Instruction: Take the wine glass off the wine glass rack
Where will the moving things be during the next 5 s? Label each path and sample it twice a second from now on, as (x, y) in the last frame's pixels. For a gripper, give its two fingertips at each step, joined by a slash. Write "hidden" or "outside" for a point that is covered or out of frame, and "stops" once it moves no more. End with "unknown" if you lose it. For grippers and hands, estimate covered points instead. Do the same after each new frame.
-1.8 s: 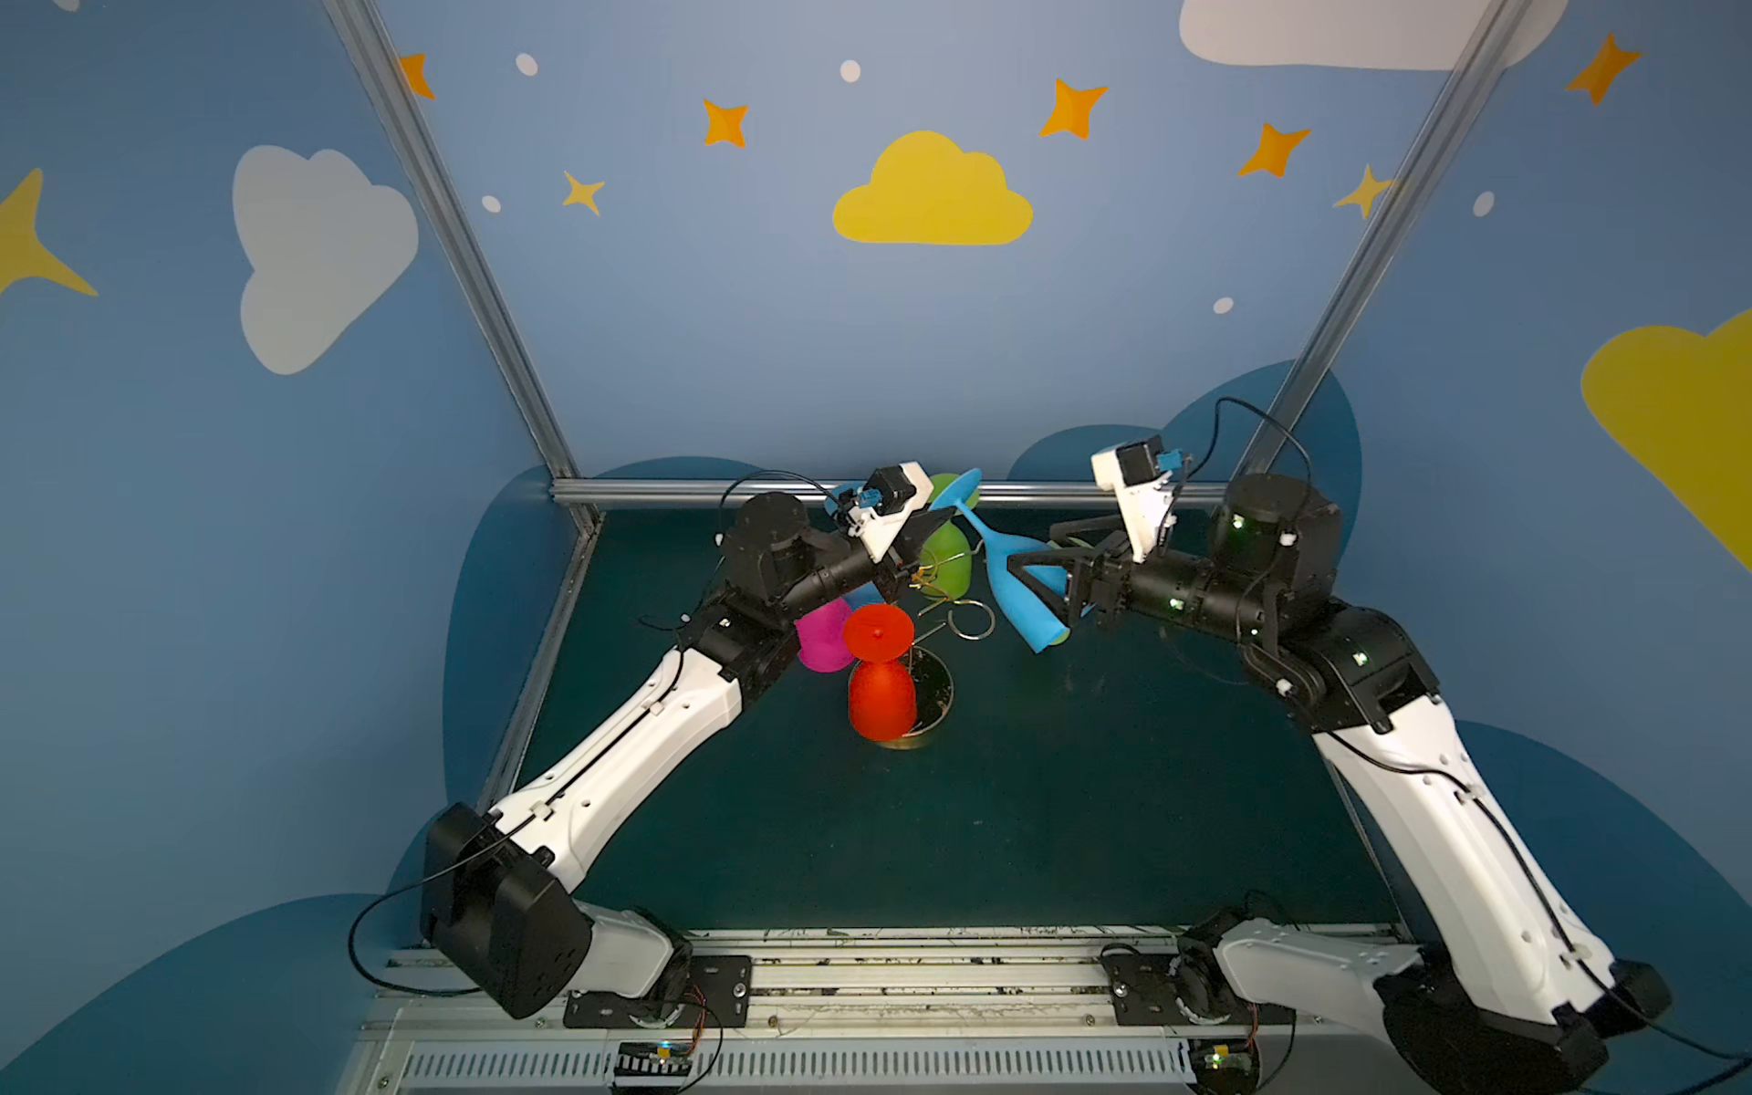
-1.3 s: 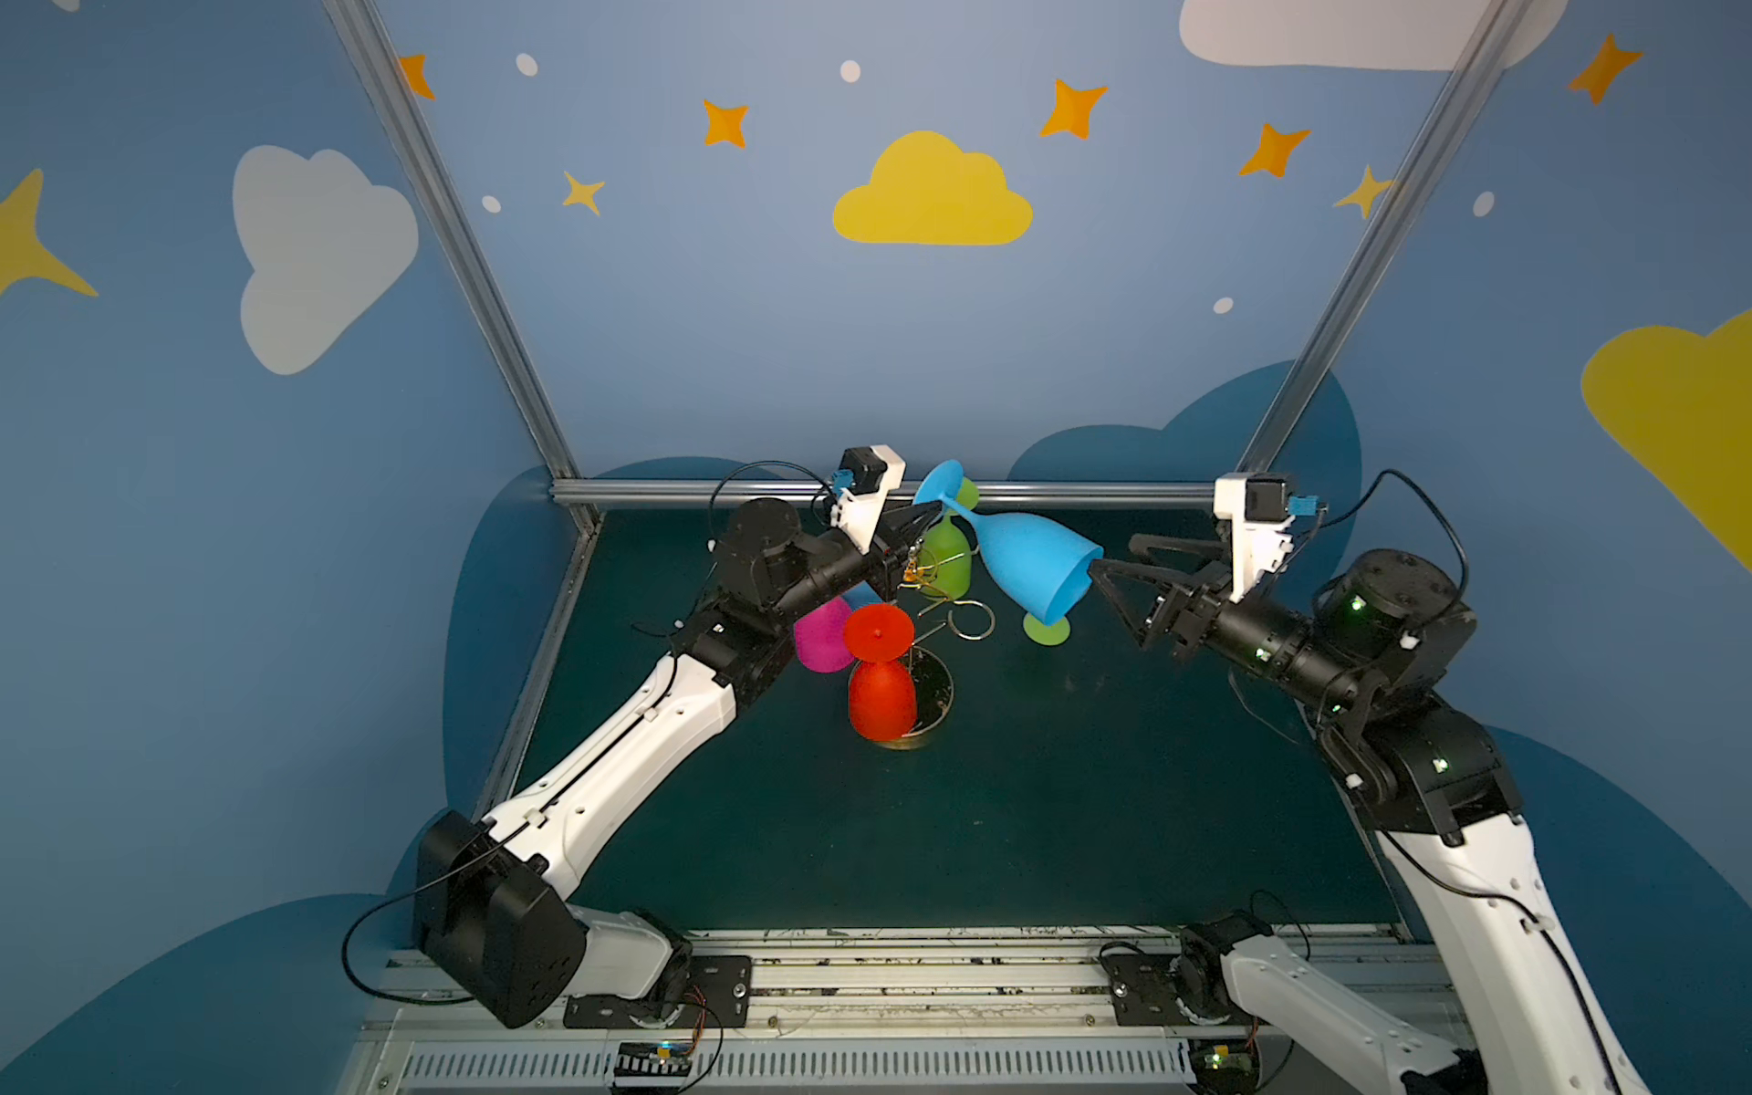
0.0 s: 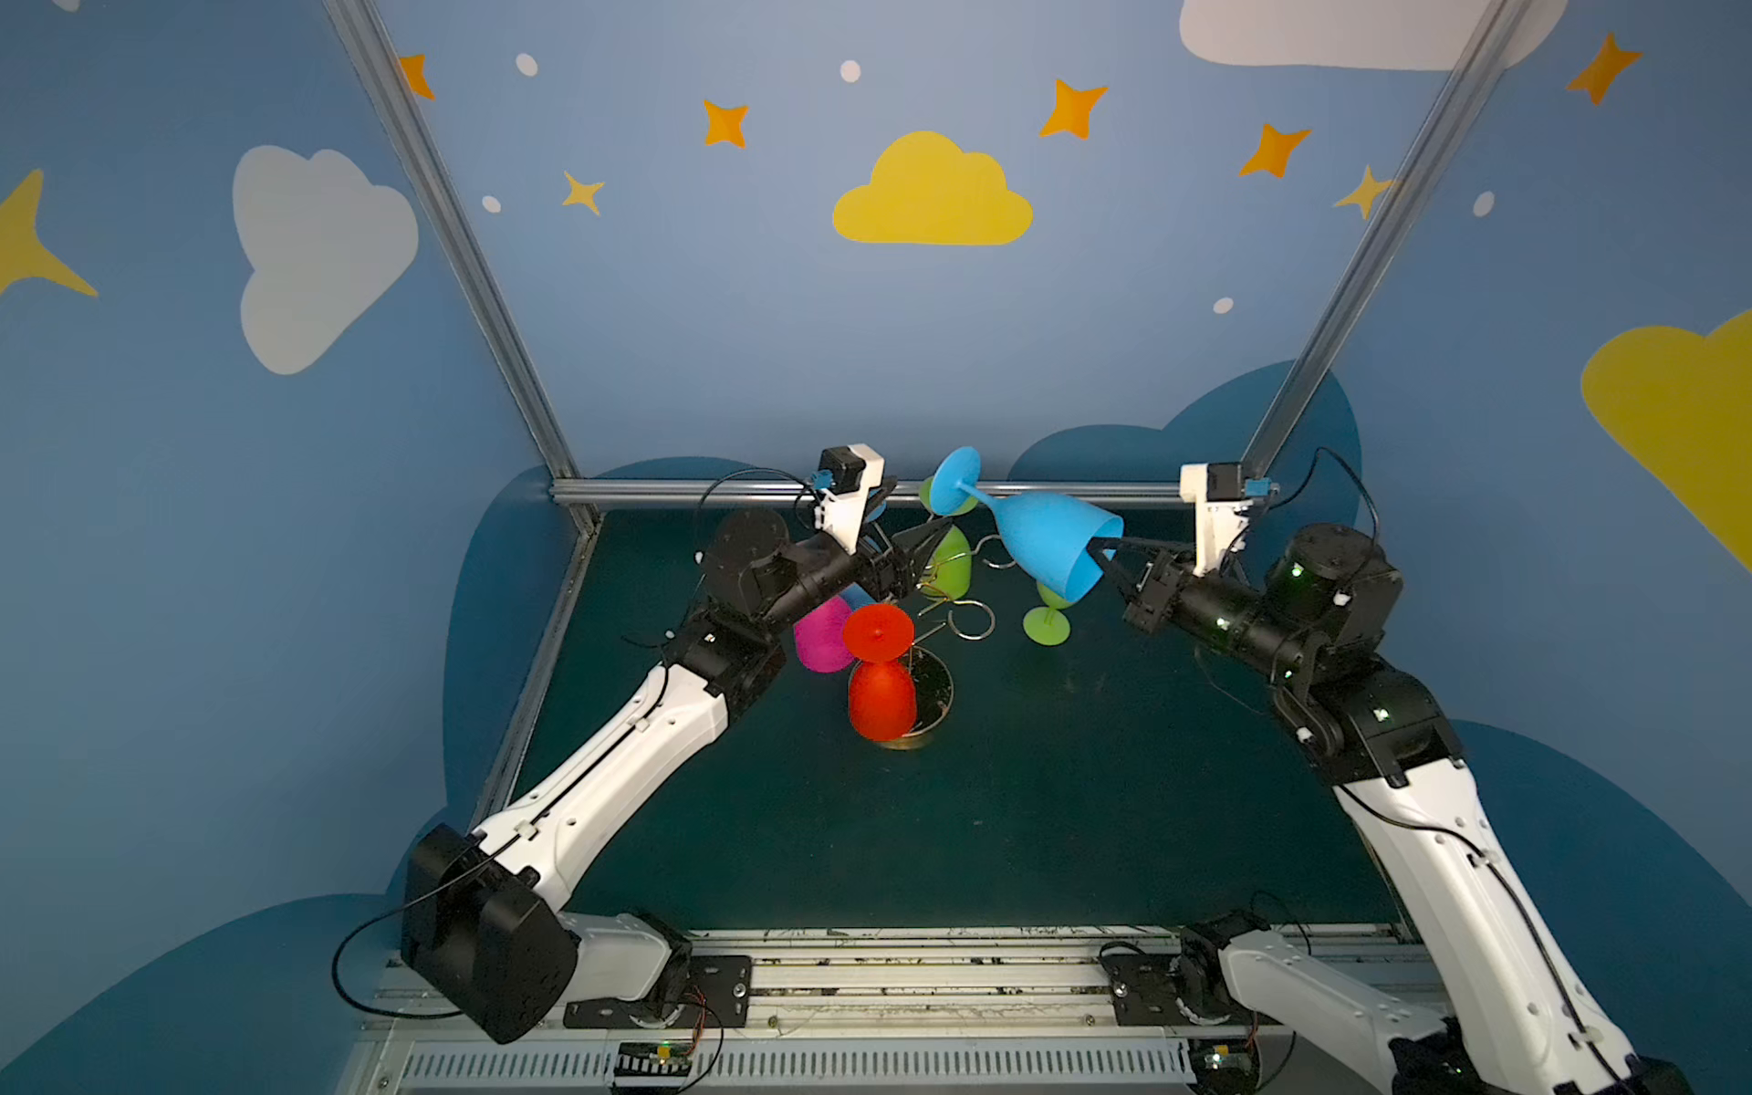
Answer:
blue wine glass: (1040, 534) (1183, 586) (1180, 652) (1157, 634) (1140, 595) (1133, 583) stops
left gripper: (895, 487)/(950, 523) (810, 495)/(868, 490) (736, 495)/(807, 494) (700, 503)/(781, 509) (683, 511)/(770, 522) (670, 524)/(761, 538) (671, 546)/(755, 553) (728, 581)/(774, 584) (802, 617)/(812, 628) (823, 639)/(831, 650) (778, 625)/(786, 636)
right gripper: (1087, 550)/(1100, 539) (1237, 613)/(1243, 600) (1213, 665)/(1218, 651) (1179, 632)/(1181, 618) (1161, 589)/(1163, 575) (1149, 573)/(1153, 561) (1150, 549)/(1161, 535) (1150, 534)/(1172, 518) (1127, 569)/(1151, 556) (1096, 617)/(1118, 597) (1010, 685)/(1029, 677)

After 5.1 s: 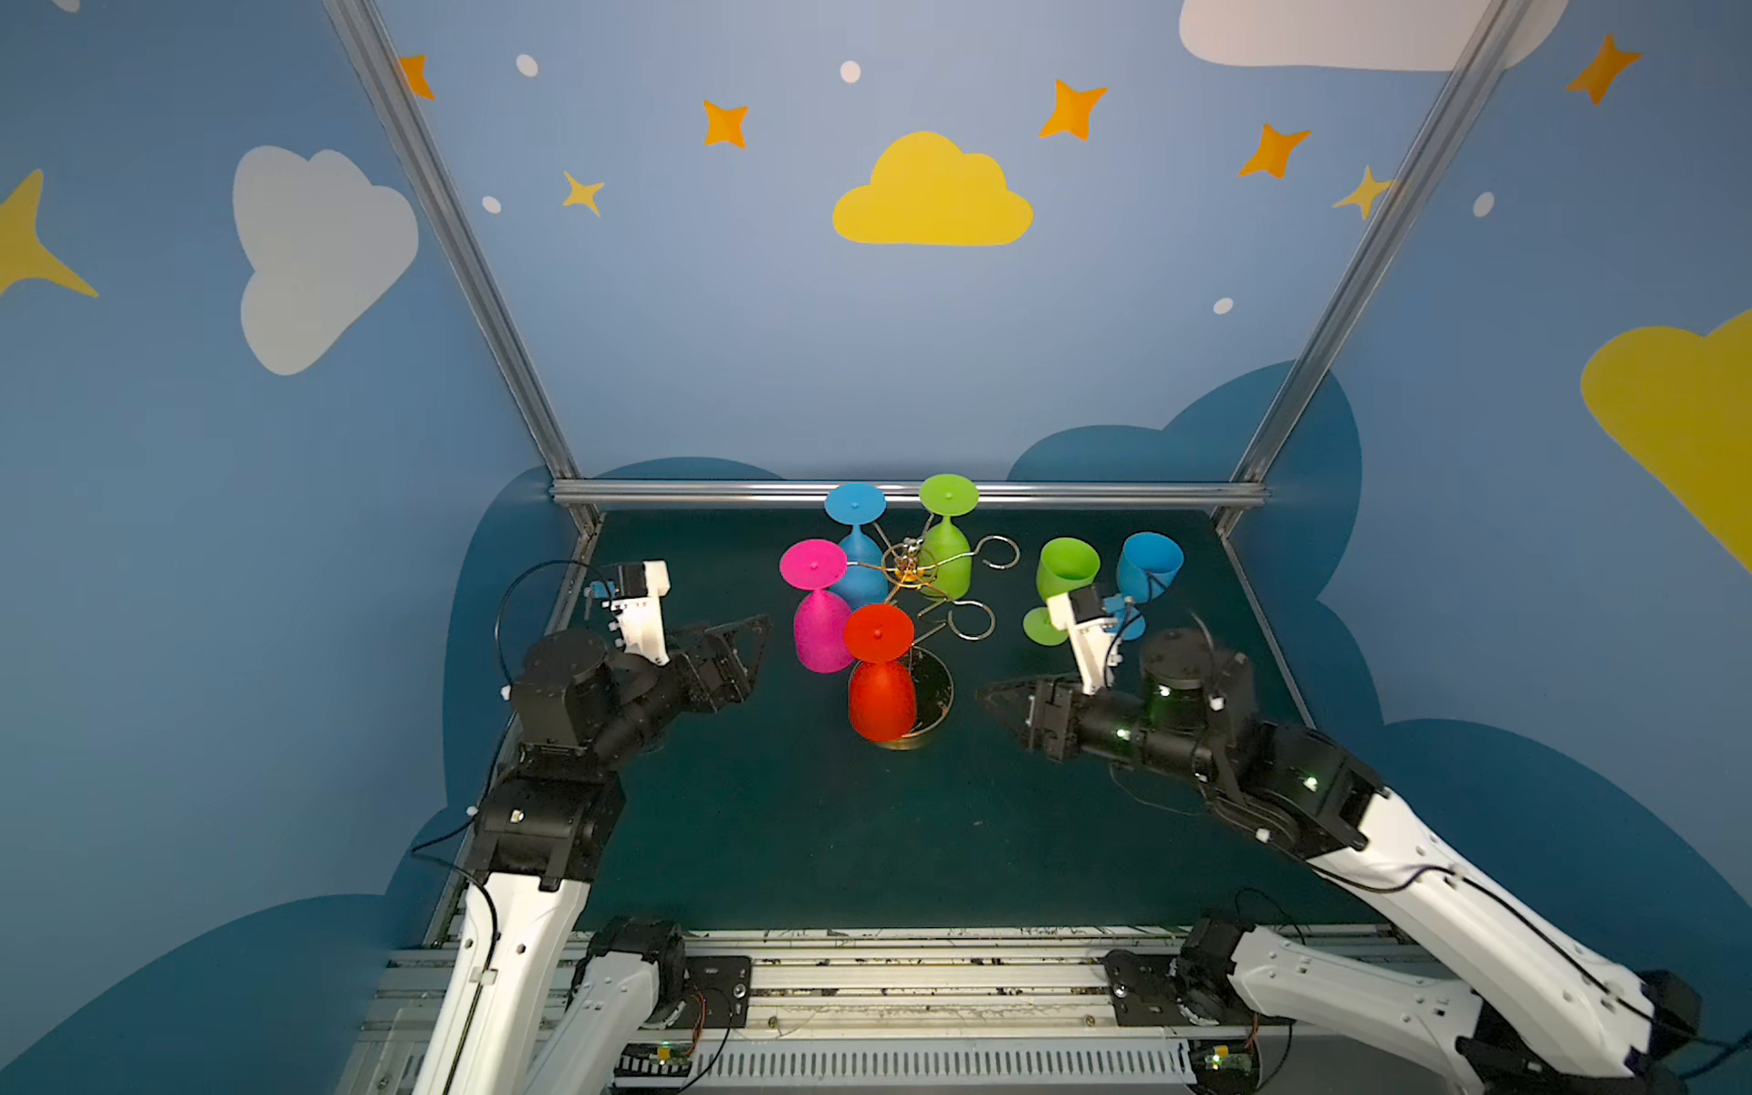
red wine glass: (881, 676) (881, 676) (881, 676) (882, 672) (884, 648) (884, 635) (882, 634) (876, 631) (871, 630) (864, 630) (855, 629)
left gripper: (758, 619)/(766, 630) (736, 620)/(745, 632) (713, 621)/(723, 634) stops
right gripper: (977, 695)/(996, 687) (943, 678)/(965, 669) (909, 660)/(934, 650) (880, 645)/(905, 635) (876, 640)/(887, 632) (876, 637)/(887, 628) (874, 632)/(885, 623) (868, 623)/(879, 615) (861, 616)/(872, 608) (853, 611)/(864, 603) (845, 608)/(856, 600)

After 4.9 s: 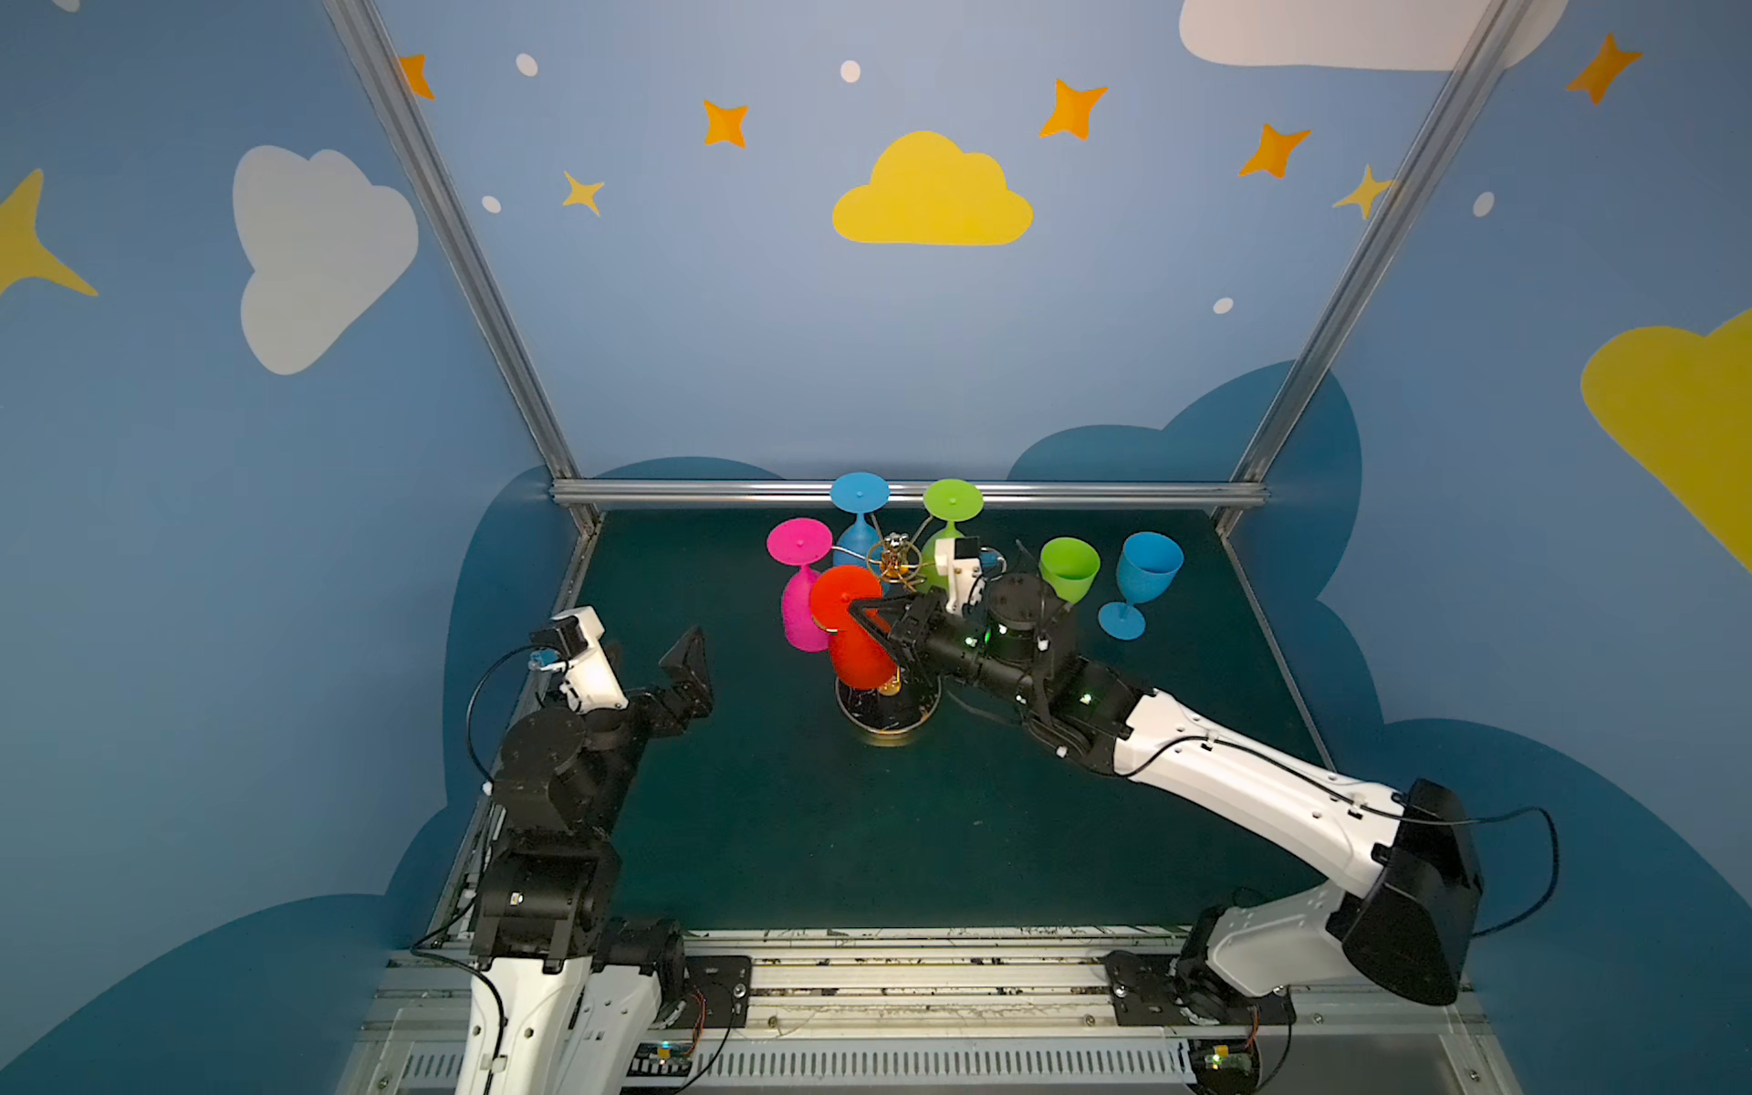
red wine glass: (857, 630) (851, 627) (851, 627) (850, 625) (843, 619) (842, 618) (837, 612) (834, 607) (829, 602) stops
left gripper: (695, 627)/(706, 641) (717, 619)/(728, 630) (771, 606)/(780, 616) (793, 606)/(800, 614) (802, 598)/(807, 607) (814, 594)/(819, 602) (819, 591)/(824, 602) (821, 590)/(826, 601) (816, 583)/(821, 591) stops
right gripper: (846, 608)/(857, 600) (843, 608)/(854, 600) (843, 608)/(854, 600) (843, 608)/(854, 600) (840, 608)/(851, 600) (838, 607)/(849, 599) (842, 604)/(854, 595) (854, 602)/(878, 588) (894, 616)/(911, 600) (929, 614)/(945, 606) (956, 618)/(973, 609)

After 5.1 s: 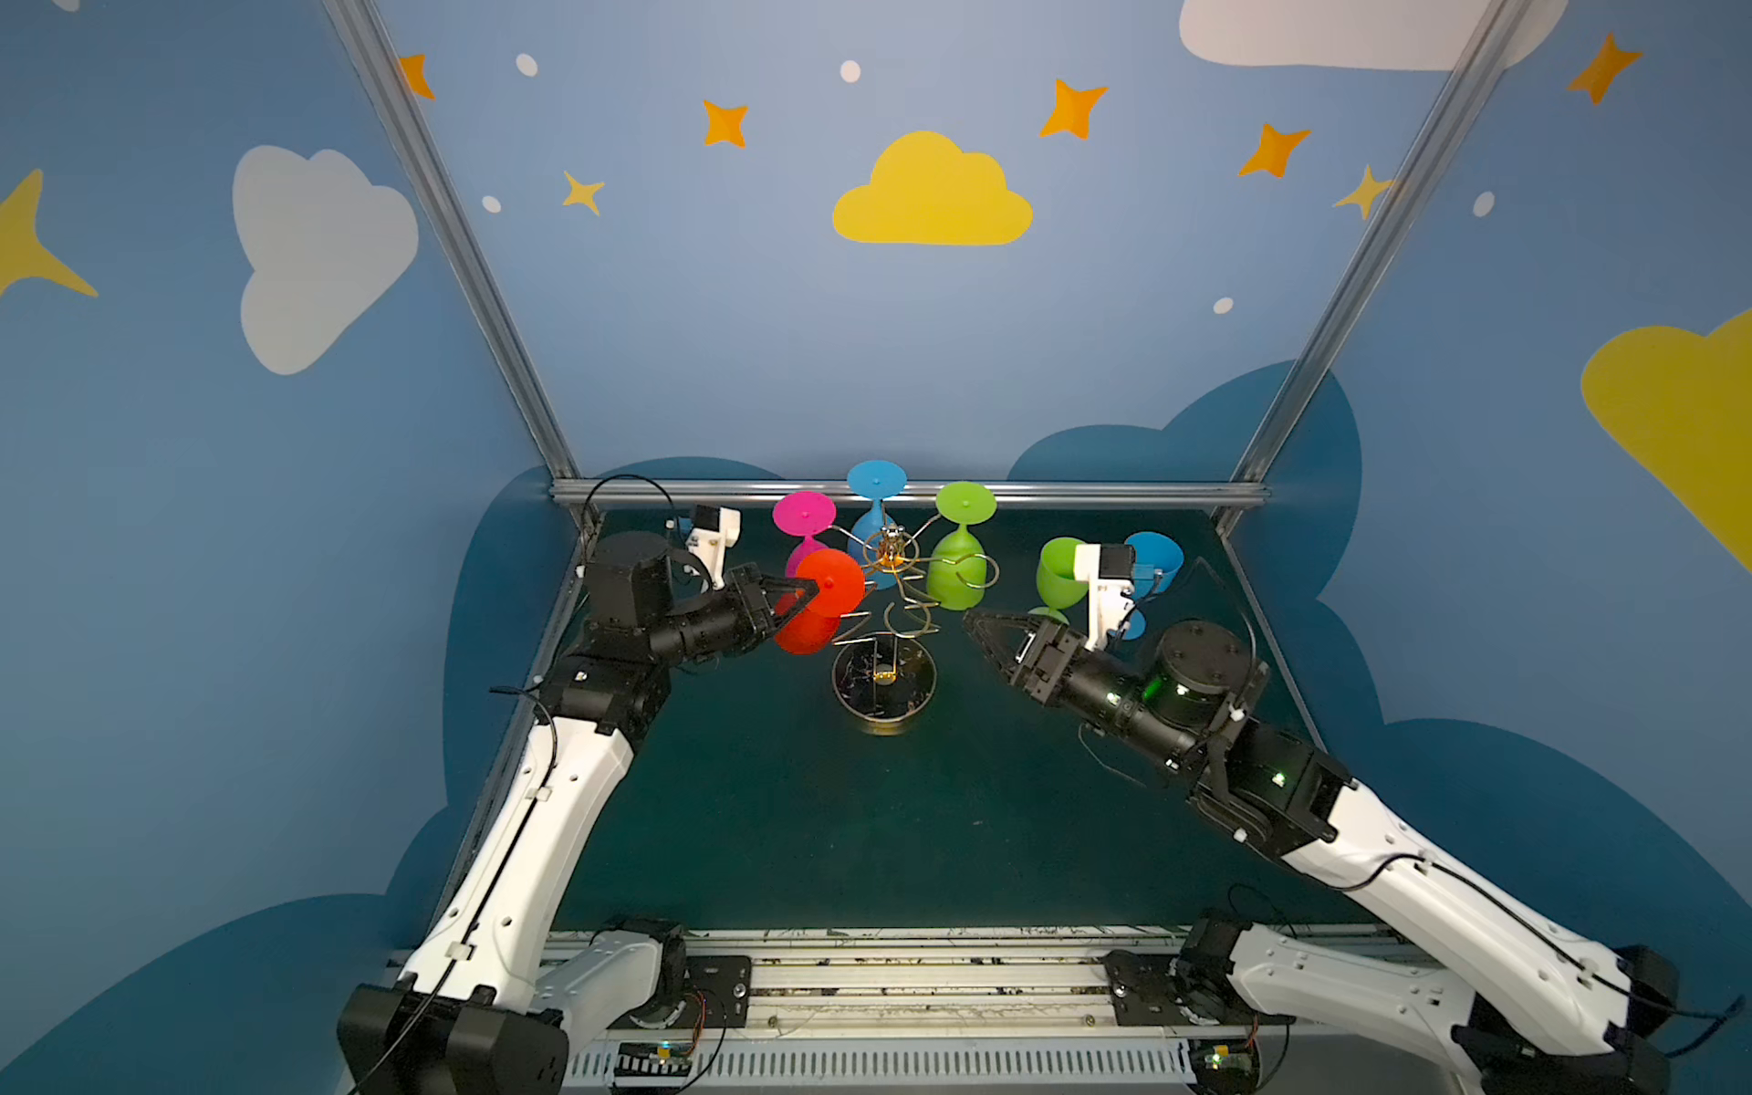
red wine glass: (819, 602) (811, 608) (813, 603) (813, 595) (813, 584) (813, 572) (765, 556) (729, 511) (773, 465) (858, 491) (881, 489)
left gripper: (813, 580)/(819, 589) (811, 586)/(816, 595) (817, 581)/(822, 589) (819, 573)/(824, 582) (820, 562)/(826, 571) (821, 550)/(827, 561) (767, 538)/(773, 548) (710, 499)/(717, 509) (729, 457)/(735, 468) (812, 467)/(817, 478) (834, 461)/(839, 472)
right gripper: (964, 619)/(980, 610) (1006, 618)/(1026, 608) (1031, 613)/(1050, 603) (1039, 608)/(1061, 600) (1051, 609)/(1073, 601) (1062, 610)/(1084, 602) (1071, 621)/(1093, 607) (1020, 594)/(1047, 566) (954, 561)/(989, 503) (900, 550)/(935, 464) (880, 542)/(923, 467)

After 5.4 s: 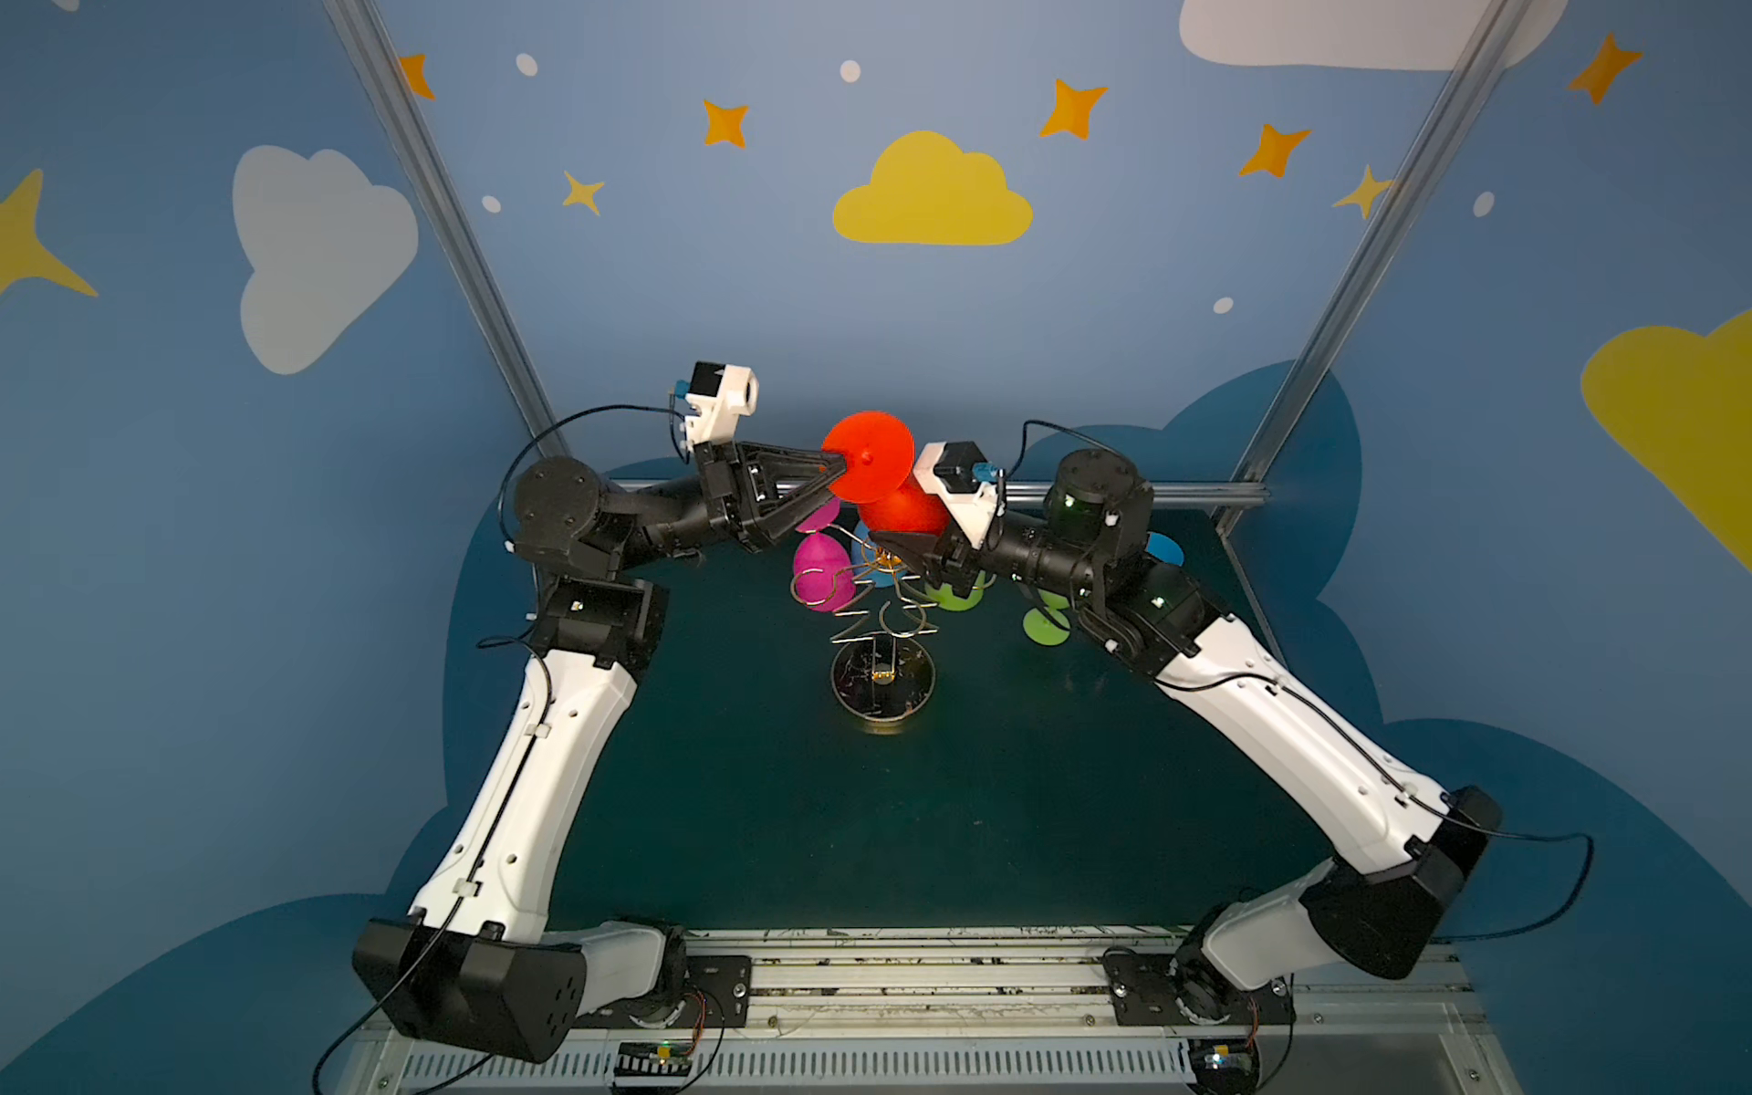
red wine glass: (890, 482) (970, 496) (967, 526) (953, 551) (943, 568) (944, 568) (948, 544) (954, 536) (986, 519) (1118, 574) (1101, 683)
left gripper: (840, 454)/(846, 465) (821, 467)/(848, 492) (857, 471)/(883, 517) (886, 471)/(906, 528) (895, 478)/(907, 516) (895, 485)/(902, 497) (876, 465)/(885, 474) (870, 463)/(881, 472) (846, 459)/(892, 485) (759, 442)/(775, 479) (721, 461)/(729, 477)
right gripper: (871, 537)/(920, 476) (948, 549)/(997, 501) (948, 571)/(998, 528) (934, 593)/(984, 552) (920, 608)/(971, 566) (949, 609)/(999, 566) (1030, 598)/(1081, 557) (1021, 571)/(1046, 551) (1034, 540)/(1048, 528) (1172, 597)/(1181, 584) (1149, 686)/(1153, 670)

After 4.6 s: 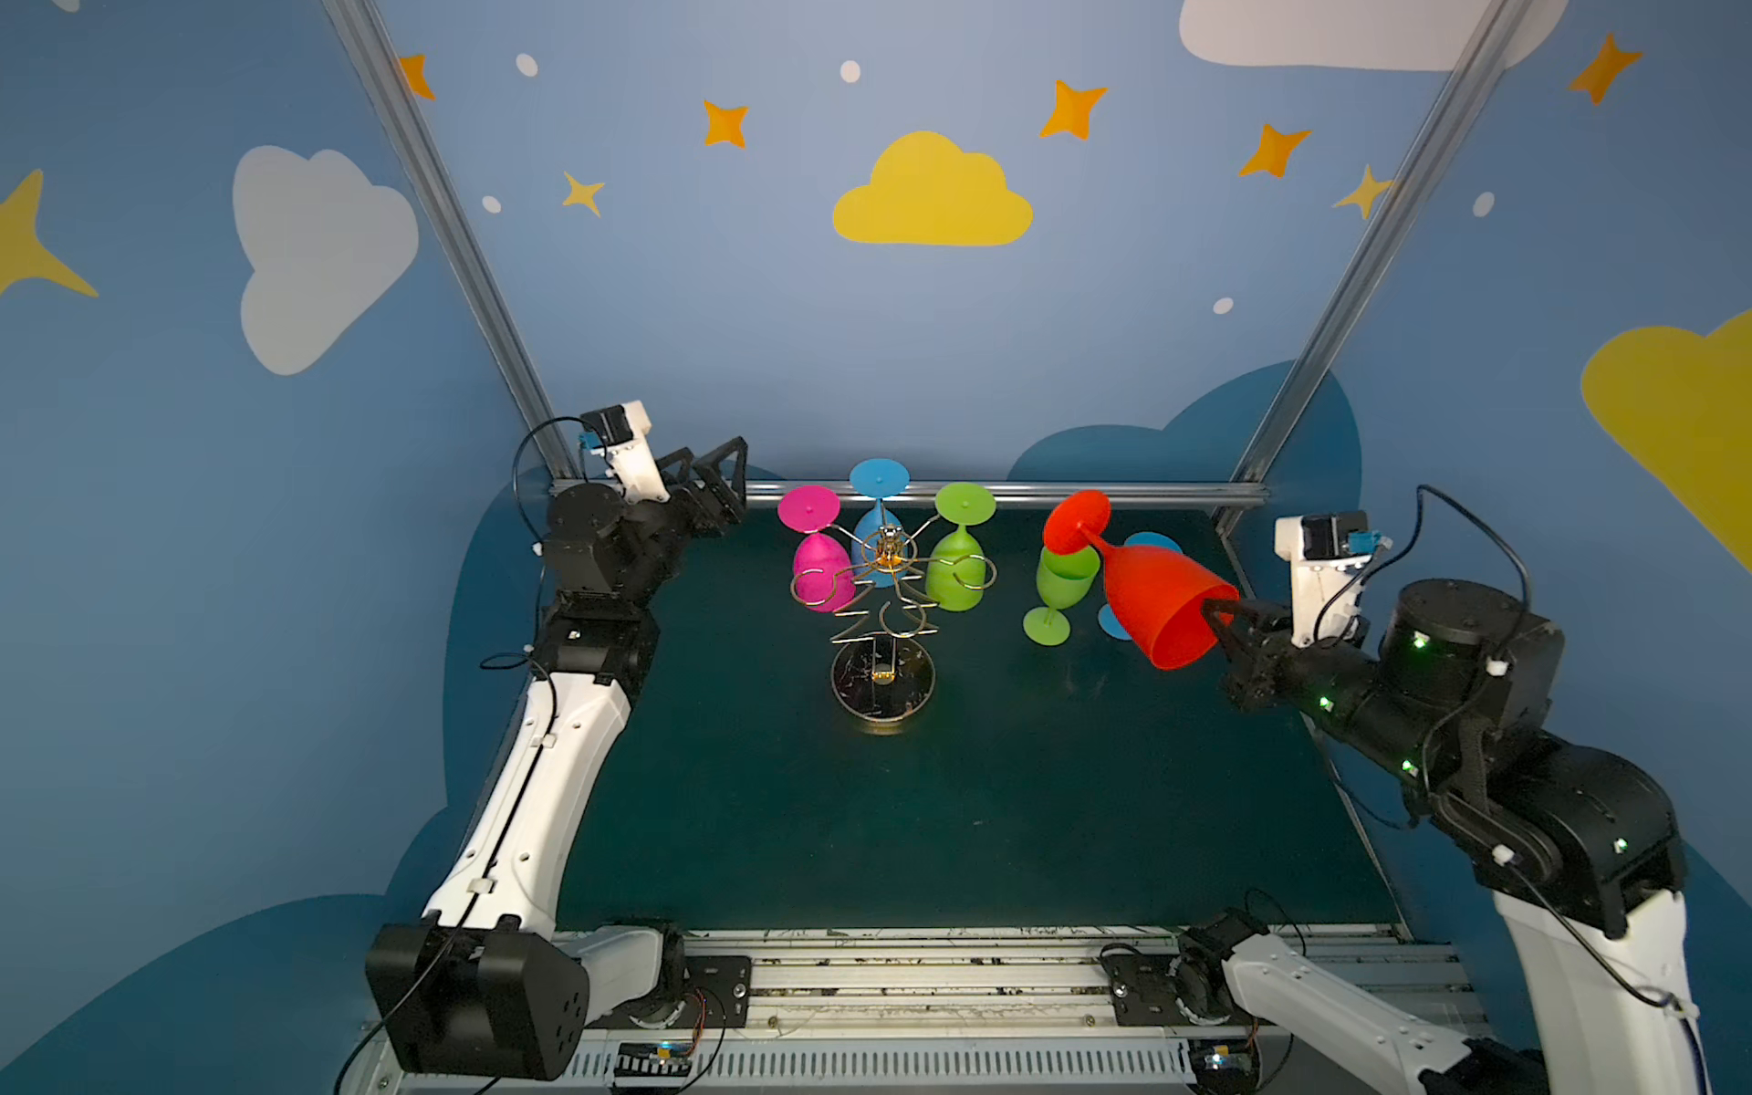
red wine glass: (1150, 589) (1094, 681) (1063, 664) (1046, 647) stops
left gripper: (739, 438)/(745, 476) (724, 464)/(733, 480) (739, 477)/(747, 491) (746, 479)/(754, 493) (755, 479)/(764, 495) (789, 490)/(795, 504) (794, 493)/(799, 505) (791, 491)/(796, 502) (789, 486)/(795, 494) (796, 487)/(802, 496) (813, 489)/(817, 500)
right gripper: (1204, 613)/(1213, 600) (1138, 683)/(1140, 666) (1092, 661)/(1086, 645) (1074, 634)/(1065, 617) (1070, 614)/(1063, 591) (1099, 603)/(1118, 581) (1109, 595)/(1135, 577) stops

